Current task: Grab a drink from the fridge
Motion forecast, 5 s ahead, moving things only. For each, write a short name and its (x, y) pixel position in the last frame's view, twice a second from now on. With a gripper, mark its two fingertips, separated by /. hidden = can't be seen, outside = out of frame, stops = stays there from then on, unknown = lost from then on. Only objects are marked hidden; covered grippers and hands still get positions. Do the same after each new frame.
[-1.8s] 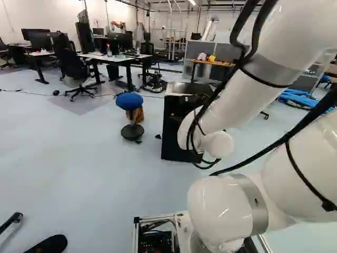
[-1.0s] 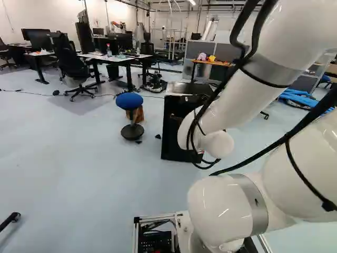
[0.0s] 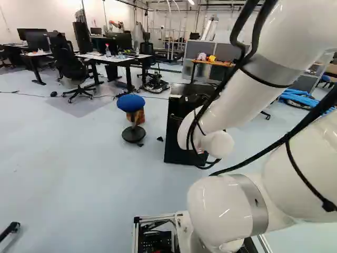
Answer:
robot's right gripper: (173, 114)/(195, 114) (173, 114)/(195, 114) (173, 114)/(195, 114) (173, 114)/(195, 114) (173, 114)/(195, 114) (172, 114)/(195, 114) (169, 112)/(192, 112) (165, 109)/(187, 110) (163, 108)/(183, 110) (161, 109)/(181, 111) (160, 108)/(180, 111)

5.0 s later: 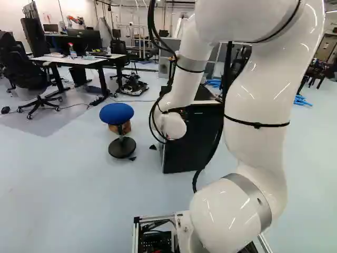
robot's right gripper: (160, 108)/(180, 111) (161, 107)/(180, 111) (162, 107)/(181, 111) (164, 109)/(182, 113) (164, 107)/(183, 113) (166, 106)/(184, 113) (168, 106)/(184, 114) (167, 106)/(184, 114) stops

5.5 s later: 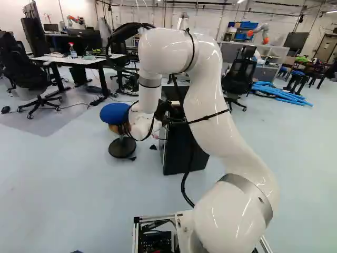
black mini fridge door: (191, 138) (192, 140) (193, 142) (194, 145) (196, 148) (199, 151) (203, 155) (208, 159) (214, 160) (220, 161) (227, 160)
robot's right gripper: (171, 107)/(186, 117) (173, 109)/(188, 119) (176, 112)/(191, 123) (180, 116)/(196, 128) (185, 121)/(202, 133) (194, 125)/(211, 138) (204, 129)/(221, 144) (216, 132)/(230, 150) (228, 135)/(236, 156) (237, 137)/(237, 159) (241, 139)/(233, 159)

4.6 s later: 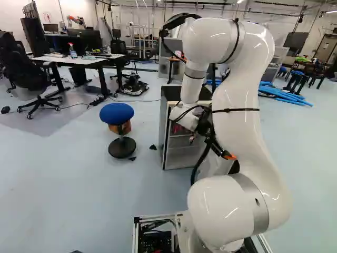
black mini fridge door: (222, 161) (228, 159) (234, 157) (241, 155) (243, 153) (244, 151) stops
robot's right gripper: (238, 138)/(236, 159) (241, 140)/(233, 158) (246, 136)/(235, 153) (252, 133)/(238, 148) (261, 130)/(246, 144) (267, 128)/(252, 143) (270, 124)/(262, 142) (266, 118)/(267, 138) (259, 112)/(269, 132) (249, 108)/(265, 125) (236, 106)/(256, 121)

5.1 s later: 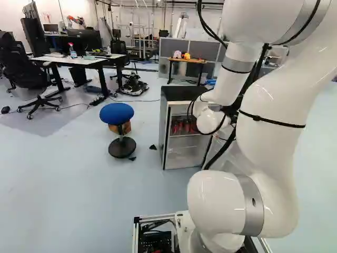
robot's right gripper: (232, 107)/(253, 121) (219, 111)/(241, 122) (205, 114)/(226, 121) (192, 119)/(212, 123) (181, 126)/(199, 127) (176, 131)/(193, 130) (177, 132)/(194, 132) (175, 133)/(191, 133) (174, 135)/(189, 134) (173, 135)/(188, 134) (173, 132)/(187, 131)

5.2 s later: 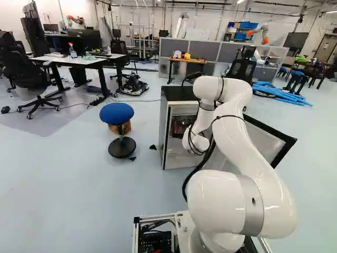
robot's right gripper: (172, 132)/(186, 130) (173, 132)/(185, 130) (173, 132)/(185, 130) (174, 132)/(184, 130) (173, 131)/(184, 130) (172, 130)/(183, 128) (172, 128)/(182, 127) (171, 128)/(181, 126) (169, 127)/(179, 125) (171, 126)/(176, 125) (172, 128)/(177, 127)

